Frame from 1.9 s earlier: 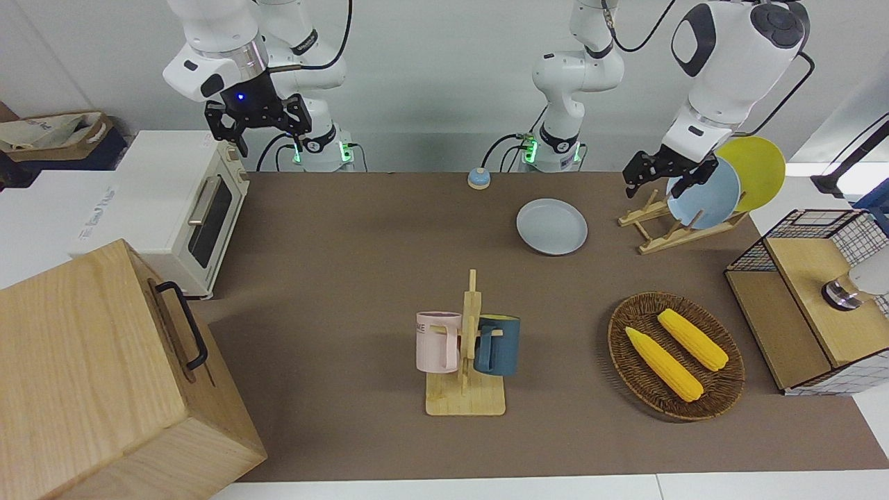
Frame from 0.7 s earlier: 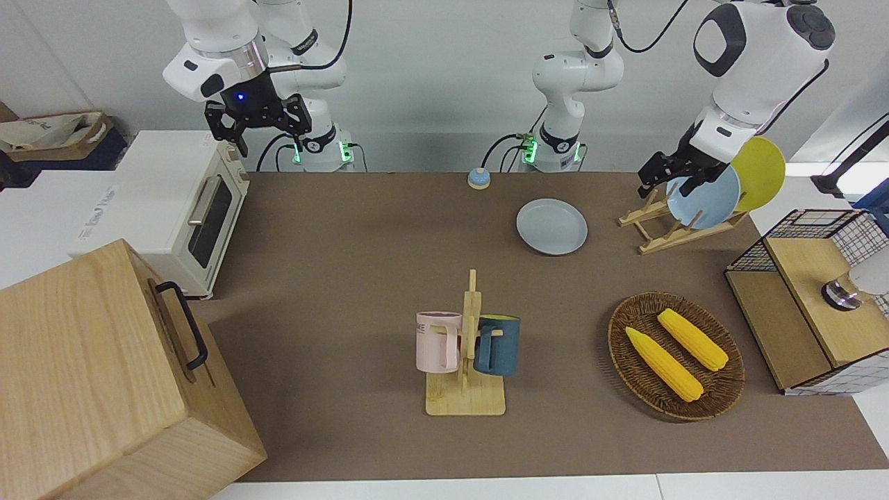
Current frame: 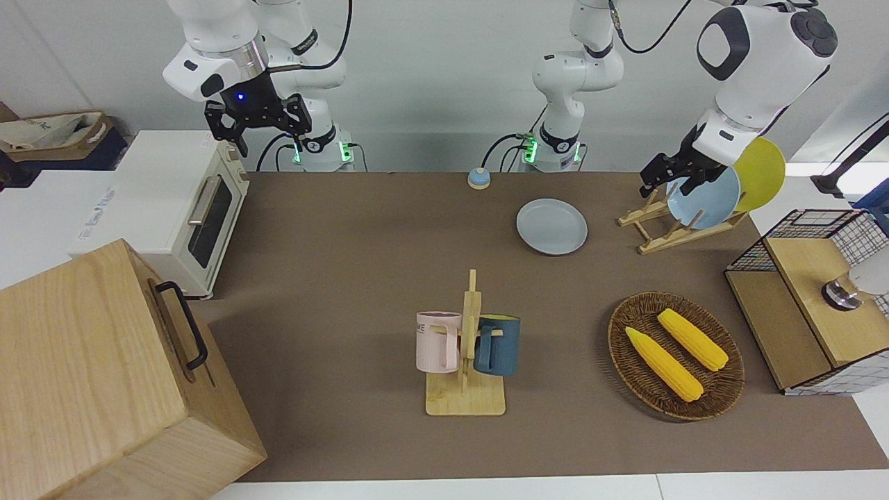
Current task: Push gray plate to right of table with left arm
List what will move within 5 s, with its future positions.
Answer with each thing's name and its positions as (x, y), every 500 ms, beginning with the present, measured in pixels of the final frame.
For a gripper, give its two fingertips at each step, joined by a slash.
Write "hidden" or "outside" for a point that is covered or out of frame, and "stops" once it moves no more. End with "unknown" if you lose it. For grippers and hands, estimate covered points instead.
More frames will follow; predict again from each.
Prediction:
robot's left gripper: (641, 193)/(678, 191) (628, 198)/(664, 196) (614, 202)/(648, 199) (597, 204)/(629, 202) (584, 206)/(616, 204) (575, 210)/(607, 209) (572, 215)/(603, 214) (570, 224)/(600, 223) (572, 226)/(595, 225) (582, 227)/(584, 227) (582, 227)/(584, 227)

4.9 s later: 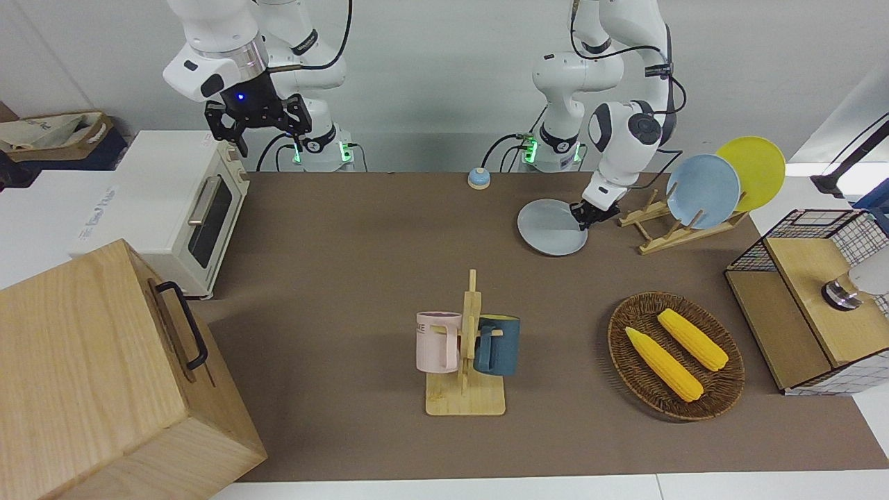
gray plate: (553, 228) (549, 229) (541, 231) (514, 235) (462, 242) (438, 247) (413, 250) (387, 254) (369, 256) (358, 256) (346, 256)
robot's left gripper: (582, 227)/(584, 227) (578, 227)/(579, 227) (556, 226)/(558, 226) (524, 227)/(525, 226) (490, 233)/(491, 233) (457, 237)/(458, 237) (431, 240)/(432, 240) (409, 244)/(410, 244) (384, 244)/(385, 243) (376, 245)/(378, 245) (373, 254)/(392, 248)

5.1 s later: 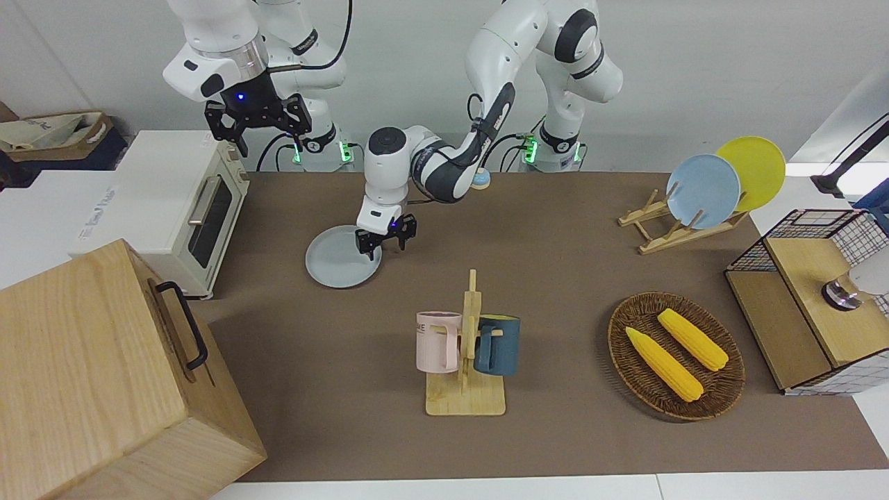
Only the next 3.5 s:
robot's left gripper: (373, 256)/(398, 247) (383, 261)/(416, 250) (458, 249)/(494, 234) (546, 224)/(586, 210) (611, 207)/(653, 198) (658, 197)/(701, 193) (649, 170)/(690, 168) (638, 168)/(678, 168)

